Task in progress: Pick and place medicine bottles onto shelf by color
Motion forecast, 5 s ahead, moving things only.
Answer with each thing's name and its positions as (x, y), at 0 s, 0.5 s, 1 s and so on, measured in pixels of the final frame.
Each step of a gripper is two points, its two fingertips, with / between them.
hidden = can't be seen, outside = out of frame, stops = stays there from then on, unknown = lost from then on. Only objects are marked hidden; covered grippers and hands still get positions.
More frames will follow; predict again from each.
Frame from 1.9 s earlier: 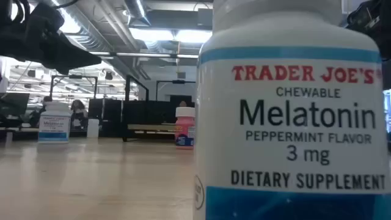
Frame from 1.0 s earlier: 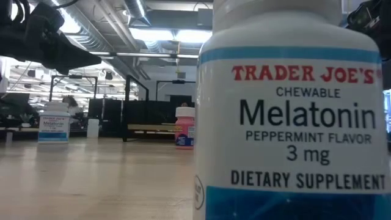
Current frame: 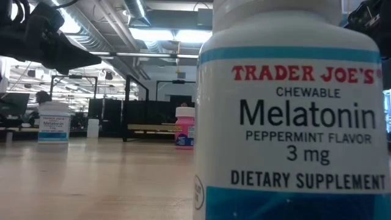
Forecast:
robot's left gripper: (100, 59)/(100, 59) (100, 59)/(100, 59) (97, 7)/(97, 7) (111, 6)/(111, 6) (101, 21)/(101, 21) (101, 21)/(101, 21) (103, 13)/(103, 13) (114, 6)/(114, 6) (121, 13)/(121, 13) (120, 19)/(120, 19) (120, 19)/(120, 19)
robot's right gripper: (309, 39)/(309, 40) (311, 19)/(311, 19) (294, 13)/(294, 13) (308, 15)/(308, 15) (331, 18)/(331, 22) (322, 22)/(327, 38) (339, 54)/(349, 63) (353, 84)/(363, 88) (353, 85)/(361, 90) stops

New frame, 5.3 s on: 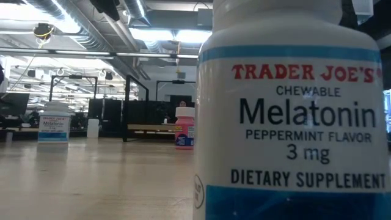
robot's right gripper: (352, 85)/(360, 90) (367, 99)/(375, 101) (361, 100)/(370, 104) (350, 103)/(360, 107) (357, 113)/(367, 115) (353, 114)/(363, 116) (351, 114)/(361, 116) (352, 122)/(360, 123) (357, 127)/(364, 126) (358, 130)/(364, 128) (356, 130)/(362, 129)

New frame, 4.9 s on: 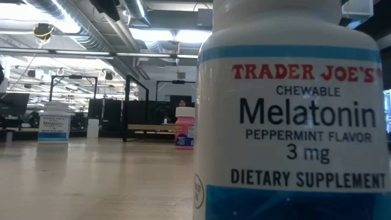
robot's right gripper: (358, 130)/(364, 128) (344, 124)/(350, 124) (326, 99)/(331, 102) (297, 59)/(302, 68) (265, 56)/(268, 62) (243, 67)/(247, 70) (237, 92)/(242, 92) (237, 108)/(241, 107) stops

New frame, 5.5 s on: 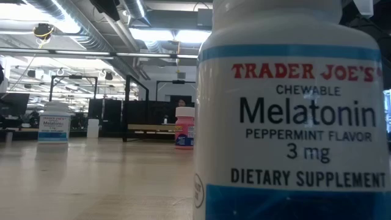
robot's left gripper: (119, 18)/(119, 18) (119, 18)/(119, 18) (119, 18)/(119, 18) (119, 18)/(119, 18) (119, 18)/(119, 18) (119, 18)/(119, 18) (103, 27)/(103, 27) (90, 32)/(90, 32) (80, 31)/(80, 31) (71, 29)/(71, 29) (70, 27)/(70, 27)
robot's right gripper: (235, 111)/(239, 110) (240, 116)/(242, 114) (240, 116)/(243, 114) (241, 116)/(244, 114) (240, 114)/(243, 112) (231, 97)/(235, 96) (223, 67)/(226, 72) outside/(221, 16) outside outside outside

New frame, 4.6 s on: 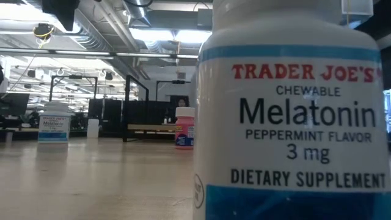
pink medicine bottle: (185, 128) (185, 128) (185, 128) (185, 128) (185, 128) (185, 128) (185, 128) (185, 128) (194, 105) (201, 86) hidden
robot's left gripper: (70, 28)/(70, 28) (72, 26)/(72, 26) (80, 26)/(80, 26) (81, 26)/(81, 26) (81, 26)/(81, 26) (81, 26)/(81, 26) (81, 26)/(81, 26) (81, 26)/(81, 26) (81, 26)/(81, 26) (83, 27)/(83, 27) (89, 26)/(89, 26)
robot's right gripper: outside outside/(221, 11) (203, 38)/(198, 51) (195, 69)/(192, 77) (189, 97)/(187, 102) (188, 110)/(185, 113) (184, 116)/(182, 119) (182, 116)/(181, 118) (181, 106)/(182, 110) (203, 74)/(202, 79) (209, 80)/(211, 82)

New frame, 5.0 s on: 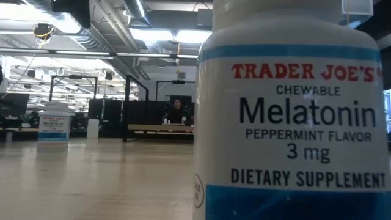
robot's right gripper: (209, 80)/(211, 82) (212, 97)/(216, 98) (214, 101)/(219, 102) (216, 106)/(221, 106) (217, 107)/(223, 107) (218, 108)/(224, 108) (217, 107)/(224, 107) (217, 107)/(224, 107) (217, 102)/(224, 102) (214, 70)/(219, 74) (219, 26)/(214, 34)

